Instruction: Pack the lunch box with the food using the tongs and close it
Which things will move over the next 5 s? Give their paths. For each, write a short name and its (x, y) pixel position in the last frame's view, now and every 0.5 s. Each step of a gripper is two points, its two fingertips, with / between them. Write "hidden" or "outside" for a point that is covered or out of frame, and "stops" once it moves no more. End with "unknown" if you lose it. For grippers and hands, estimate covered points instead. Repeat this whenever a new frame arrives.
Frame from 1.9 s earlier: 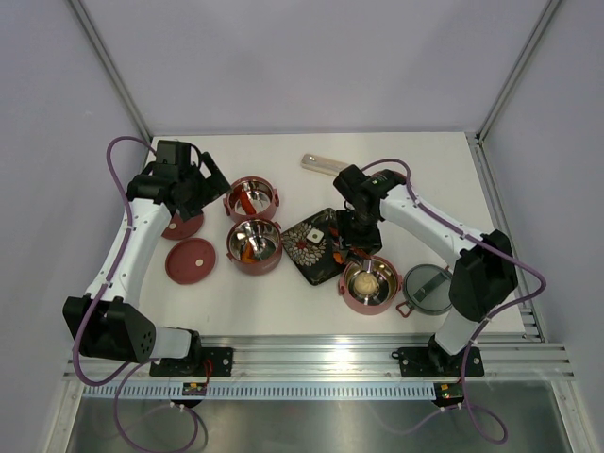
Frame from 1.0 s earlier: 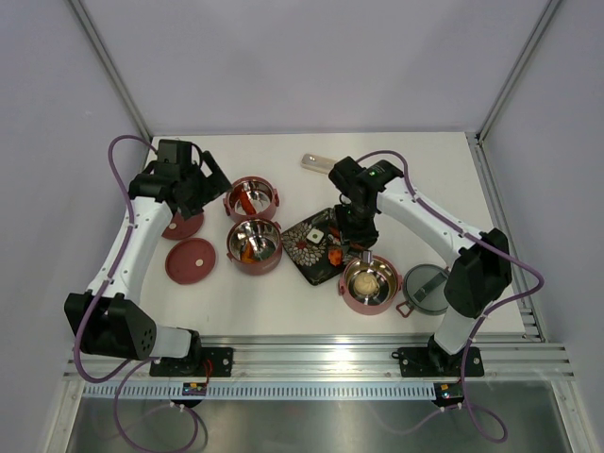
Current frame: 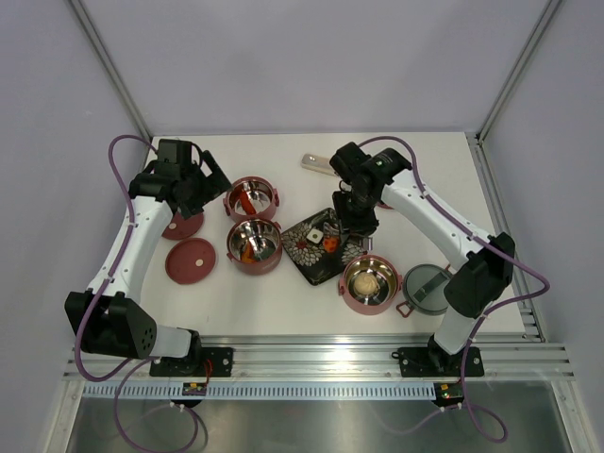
metal tongs: (352, 236) (328, 207) (291, 221) (293, 233) (293, 232) (311, 227) (352, 227) (353, 226) (353, 229) stops
orange fried food piece: (330, 243) (301, 208) (262, 231) (266, 248) (263, 255) stops
robot's right gripper: (343, 242)/(354, 241) (321, 213)/(332, 211) (284, 229)/(294, 226) (286, 241)/(298, 237) (286, 241)/(298, 237) (312, 225)/(317, 224) (353, 233)/(365, 230) (349, 233)/(364, 229) (347, 235)/(361, 231) (345, 241)/(360, 237) (346, 242)/(361, 238)

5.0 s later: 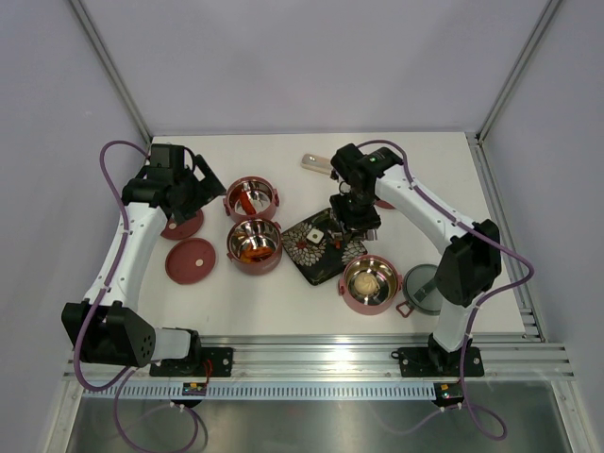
metal tongs: (354, 233) (353, 232) (352, 235) (352, 237) (345, 217) (311, 229) (286, 238) (288, 224) (335, 198) (450, 177) (447, 189)
red-orange chicken wing: (337, 241) (335, 242) (334, 242) (333, 238) (324, 214) (283, 226) (254, 245) (254, 254) stops
robot's right gripper: (347, 242)/(361, 238) (346, 242)/(358, 239) (344, 244)/(358, 240) (349, 244)/(355, 243) (346, 228)/(352, 226) (294, 231)/(300, 228) (284, 247)/(292, 243) (285, 242)/(289, 239) (333, 194)/(338, 192) (432, 201)/(437, 202) (436, 212)/(441, 213)

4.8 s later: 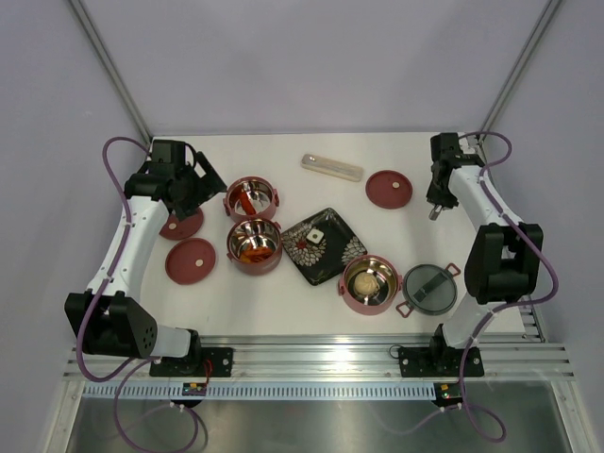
metal tongs: (451, 178) (441, 206) (439, 205) stops
round dark red lid: (389, 189) (389, 189) (389, 189) (389, 189) (389, 189) (389, 189) (390, 186) (393, 177) (385, 201) (378, 257) (372, 274)
robot's right gripper: (440, 206)/(444, 208) (431, 216)/(446, 221) (427, 208)/(448, 216) (423, 203)/(446, 212) (416, 188)/(431, 194) (401, 192)/(413, 197) (404, 196)/(410, 199) (412, 192)/(412, 192) (413, 212)/(413, 212) (407, 267)/(407, 267) (400, 282)/(400, 282)

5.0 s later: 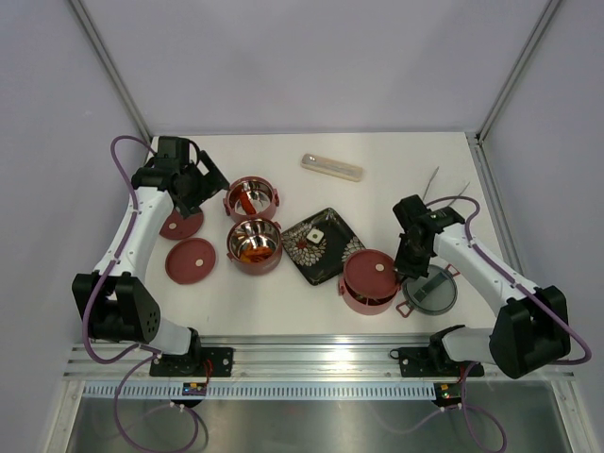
robot's left gripper: (201, 208)/(227, 188) (201, 208)/(227, 188) (201, 208)/(227, 188) (201, 209)/(227, 188) (200, 209)/(226, 188) (200, 209)/(226, 188) (197, 211)/(224, 190) (168, 223)/(192, 201) (159, 246)/(172, 226) (160, 244)/(168, 231) (163, 238)/(164, 238)
robot's right gripper: (400, 282)/(400, 282) (399, 287)/(399, 287) (394, 286)/(406, 289) (383, 265)/(394, 267) (374, 286)/(387, 287) (362, 254)/(375, 255) (359, 269)/(371, 268) (354, 236)/(368, 235) stops

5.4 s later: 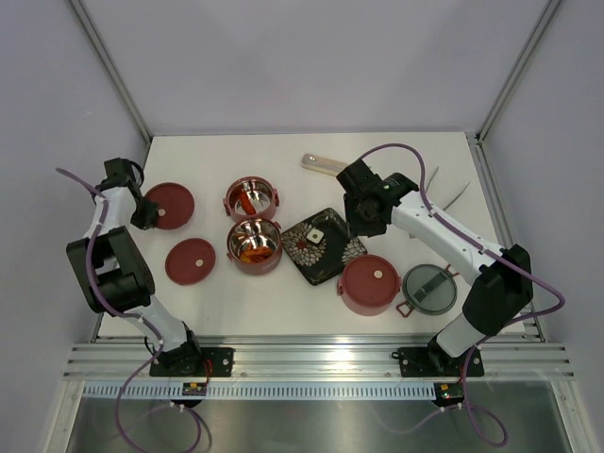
round dark red lid: (169, 206) (216, 179) (245, 181) (250, 191) stops
robot's left gripper: (152, 225)/(153, 224) (183, 184)/(184, 183) (227, 197)/(228, 196) (229, 202)/(229, 201) (226, 202)/(227, 201) (221, 205)/(234, 199) (222, 187)/(239, 181) (236, 192)/(256, 188) (235, 187)/(255, 183) (237, 196)/(258, 193) (236, 185)/(257, 182)

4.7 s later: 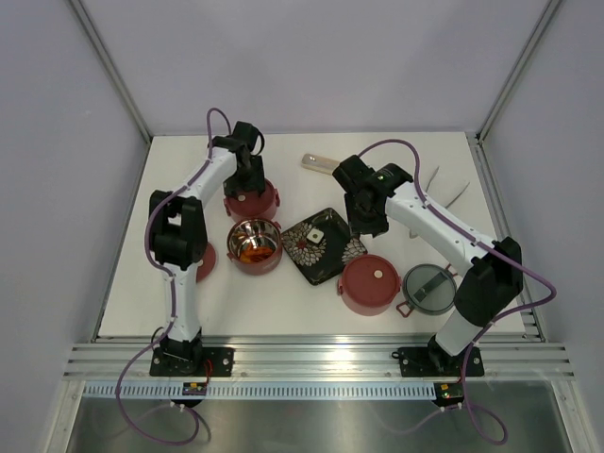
round dark red lid: (191, 260) (191, 260) (191, 260) (191, 260) (191, 260) (191, 262) (186, 251) (184, 231) (210, 235) (235, 239) (253, 243)
robot's left gripper: (237, 197)/(257, 195) (240, 190)/(261, 187) (240, 198)/(260, 195) (203, 206)/(224, 198) (197, 255)/(212, 247) (208, 253)/(217, 248) (208, 246)/(208, 246) (209, 198)/(209, 198) (260, 219)/(261, 219) (276, 229)/(277, 229) (280, 239)/(280, 239)
robot's right gripper: (359, 237)/(373, 235) (361, 239)/(375, 237) (364, 241)/(378, 240) (362, 239)/(376, 237) (361, 238)/(374, 236) (361, 239)/(375, 237) (361, 238)/(375, 236) (361, 237)/(375, 236) (379, 226)/(394, 227) (383, 228)/(398, 229) (384, 228)/(399, 229)

